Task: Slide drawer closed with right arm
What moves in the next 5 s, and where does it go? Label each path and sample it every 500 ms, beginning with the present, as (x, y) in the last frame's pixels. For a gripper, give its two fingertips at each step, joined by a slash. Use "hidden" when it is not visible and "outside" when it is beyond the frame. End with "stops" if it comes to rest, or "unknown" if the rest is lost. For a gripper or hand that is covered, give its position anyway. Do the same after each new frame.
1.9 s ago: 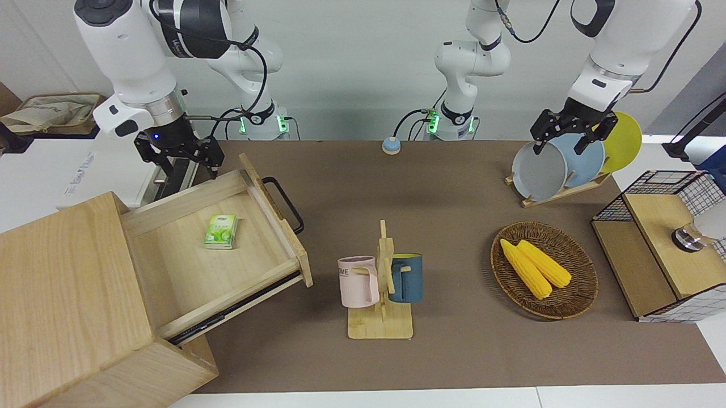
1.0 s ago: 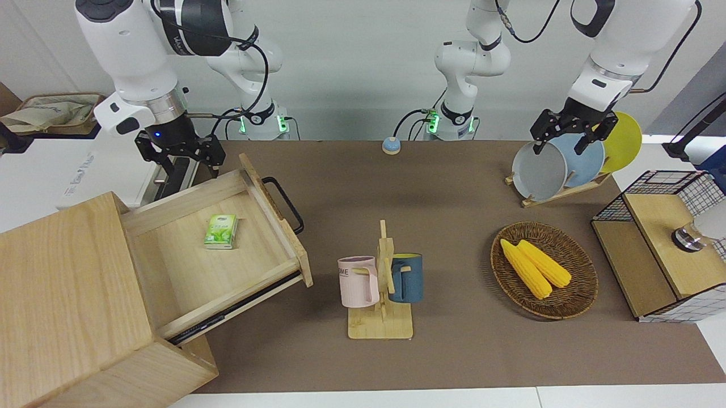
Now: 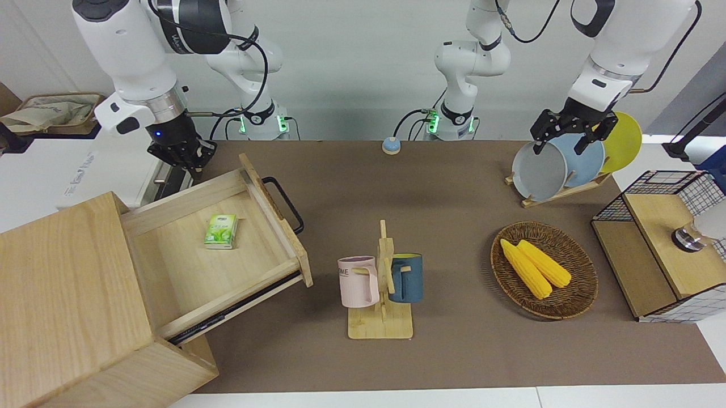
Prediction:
wooden drawer with black handle: (212, 247) (212, 247) (212, 247) (212, 247) (212, 247) (212, 247) (212, 247) (212, 247) (211, 248) (207, 250) (192, 258)
small green packet: (221, 231) (221, 231) (221, 231) (221, 231) (221, 231) (221, 231) (221, 231) (221, 231) (220, 232) (215, 234) (197, 242)
robot's right gripper: (198, 176)/(199, 176) (196, 157)/(196, 157) (198, 135)/(198, 135) (237, 134)/(237, 134) (283, 151)/(283, 151) (312, 172)/(312, 172) (316, 189)/(316, 189) (310, 199)/(310, 199) (304, 209)/(304, 209) (299, 219)/(299, 220) (286, 228)/(286, 228)

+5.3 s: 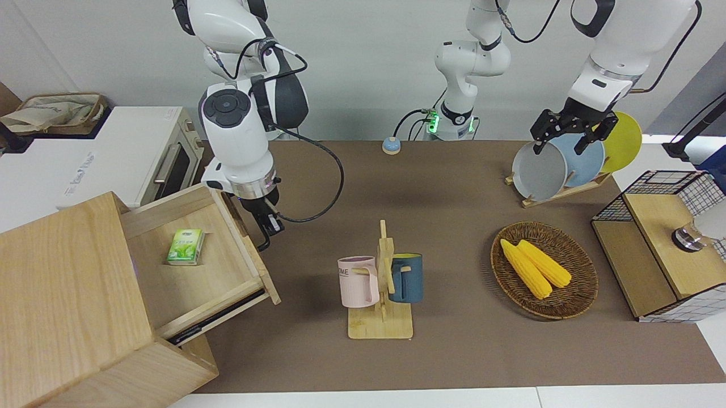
wooden drawer with black handle: (181, 263) (153, 277) (129, 289) (116, 295) (100, 303) stops
small green packet: (185, 247) (155, 260) (130, 269) hidden hidden hidden hidden hidden hidden hidden hidden
robot's right gripper: (272, 232)/(272, 232) (238, 238)/(238, 238) (214, 241)/(215, 241) (197, 242)/(198, 242) (176, 241)/(176, 242) (173, 241)/(173, 241) (174, 241)/(174, 241) (211, 236)/(211, 236) (230, 204)/(230, 204) (207, 171)/(207, 171) (193, 165)/(196, 165)

